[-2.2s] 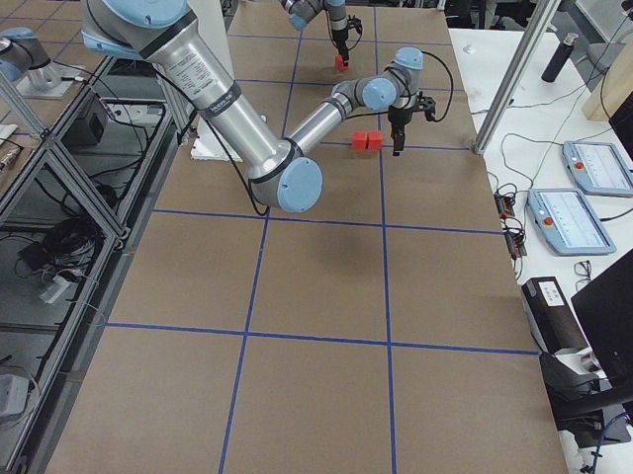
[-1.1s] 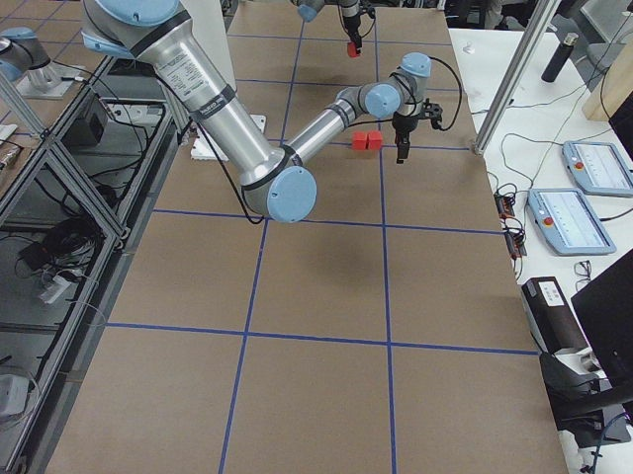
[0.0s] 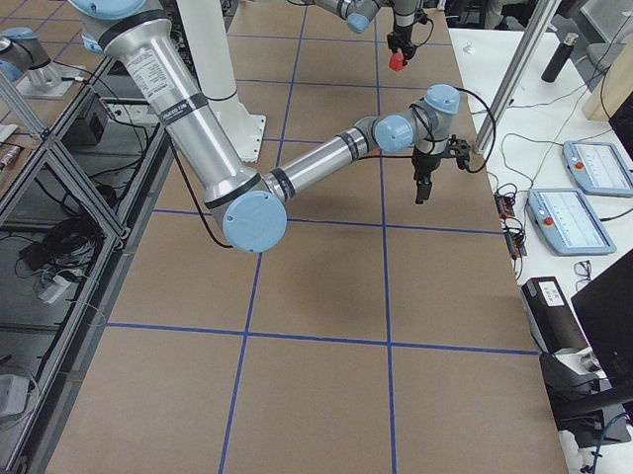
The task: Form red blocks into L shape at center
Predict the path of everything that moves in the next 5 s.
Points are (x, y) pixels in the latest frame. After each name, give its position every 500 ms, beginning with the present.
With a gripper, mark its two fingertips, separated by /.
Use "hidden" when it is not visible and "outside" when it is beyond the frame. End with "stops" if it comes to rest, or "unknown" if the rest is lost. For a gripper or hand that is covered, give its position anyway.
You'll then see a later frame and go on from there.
red cube block: (397, 62) (392, 77) (386, 96) (380, 116) (381, 117) (382, 118) (381, 120) (378, 123) (377, 125) stops
robot's left gripper: (395, 59)/(404, 65) (385, 79)/(397, 82) (374, 105)/(386, 106) (373, 115)/(385, 116) (373, 116)/(385, 117) (375, 117)/(387, 117) (372, 120)/(384, 119) (371, 122)/(383, 121) (369, 123)/(382, 123) stops
robot's right gripper: (416, 180)/(419, 202) (424, 186)/(427, 210) (412, 194)/(419, 220) stops

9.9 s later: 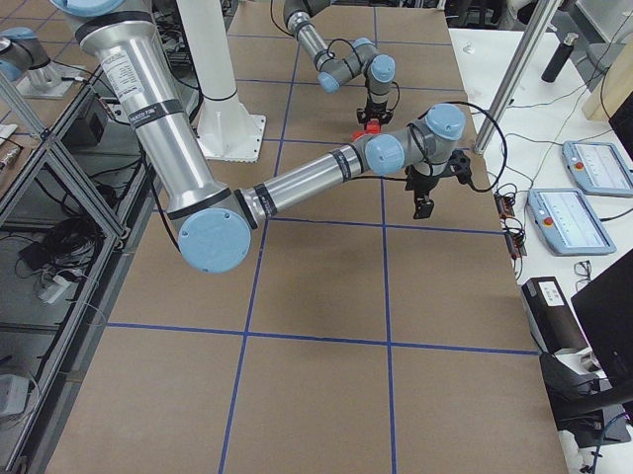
robot's left gripper: (366, 128)/(378, 129) (365, 128)/(377, 129) (361, 127)/(381, 128) (361, 127)/(382, 128) (359, 127)/(380, 128) (361, 124)/(382, 125) (357, 114)/(378, 117) (356, 114)/(371, 117) (361, 118)/(362, 118) stops

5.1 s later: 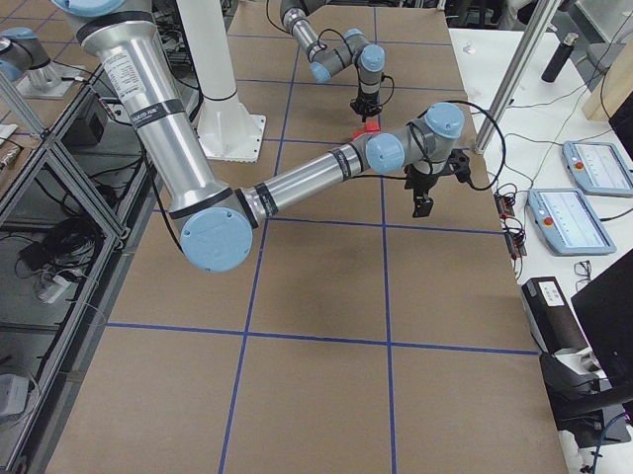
robot's left gripper: (364, 121)/(364, 121) (368, 121)/(368, 121) (369, 122)/(369, 122) (370, 123)/(370, 123) (382, 113)/(382, 113) (394, 93)/(395, 93) (396, 58)/(407, 67) (385, 14)/(386, 26) outside outside outside
robot's right gripper: (408, 189)/(416, 215) (408, 189)/(416, 215) (408, 189)/(416, 215) (408, 190)/(416, 215) (409, 188)/(417, 214) (414, 197)/(423, 223) (411, 213)/(420, 238) (413, 220)/(422, 246) (406, 242)/(412, 272) (394, 261)/(396, 295) (379, 275)/(377, 310)

